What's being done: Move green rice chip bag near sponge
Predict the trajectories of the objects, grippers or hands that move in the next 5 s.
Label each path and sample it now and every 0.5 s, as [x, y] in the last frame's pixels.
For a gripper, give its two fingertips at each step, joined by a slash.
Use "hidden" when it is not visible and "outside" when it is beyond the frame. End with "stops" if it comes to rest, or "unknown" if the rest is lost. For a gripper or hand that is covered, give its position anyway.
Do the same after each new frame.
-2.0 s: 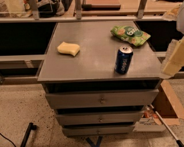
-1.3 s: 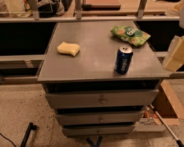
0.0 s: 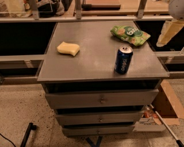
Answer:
green rice chip bag: [130, 35] [130, 35] [130, 35] [130, 35] [130, 35] [130, 35] [130, 35] [130, 35] [130, 35] [130, 34] [128, 32]
robot gripper: [157, 46]/[161, 0] [155, 45]/[159, 0] [150, 42]/[156, 0] [148, 43]/[153, 1] [145, 44]/[150, 2] [143, 44]/[147, 5] [141, 44]/[144, 8] [138, 46]/[141, 10] [137, 47]/[140, 12] [136, 46]/[139, 16] [135, 42]/[137, 24]

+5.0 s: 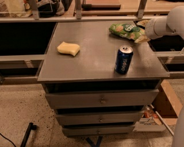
robot gripper: [135, 42]/[137, 24] [135, 39]/[137, 27] [136, 37]/[137, 30] [138, 34]/[138, 32] [138, 32]/[138, 30] [137, 33]/[139, 25] [136, 42]/[140, 16] [136, 38]/[139, 23] [138, 36]/[138, 29] [137, 38]/[138, 28] [135, 41]/[138, 25]

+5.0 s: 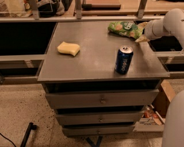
green rice chip bag: [126, 30] [126, 30] [125, 29] [123, 27] [122, 27] [123, 27] [124, 27] [125, 25] [127, 23] [125, 23] [123, 24]
robot gripper: [135, 41]/[138, 25] [134, 40]/[136, 24] [133, 39]/[135, 23] [132, 36]/[133, 24] [131, 35]/[133, 26] [132, 34]/[133, 29] [134, 33]/[135, 29] [136, 29]/[137, 25] [139, 22]/[139, 19] [134, 19]/[134, 16] [129, 16]/[129, 12]

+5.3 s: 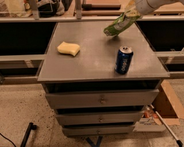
green rice chip bag: [122, 25] [117, 26] [111, 27] [104, 27] [97, 28] [94, 29] [92, 29] [91, 30] [89, 31] [86, 31] [83, 31]
robot gripper: [126, 14]/[125, 10] [119, 16]/[118, 12] [111, 16]/[110, 12] [103, 15]/[102, 11] [95, 16]/[93, 11] [90, 17]/[89, 13] [88, 18]/[87, 14] [86, 20]/[84, 16] [83, 22]/[81, 18] [80, 25]/[78, 21] [77, 28]/[75, 24]

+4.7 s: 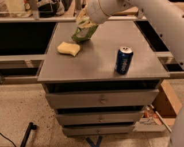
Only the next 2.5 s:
green rice chip bag: [85, 31] [83, 31] [81, 32] [83, 34] [88, 37] [88, 43]
robot gripper: [78, 26]/[77, 22] [77, 28]/[75, 24] [76, 30]/[75, 26] [79, 35]/[72, 21] [89, 46]/[66, 5] [92, 45]/[68, 4]

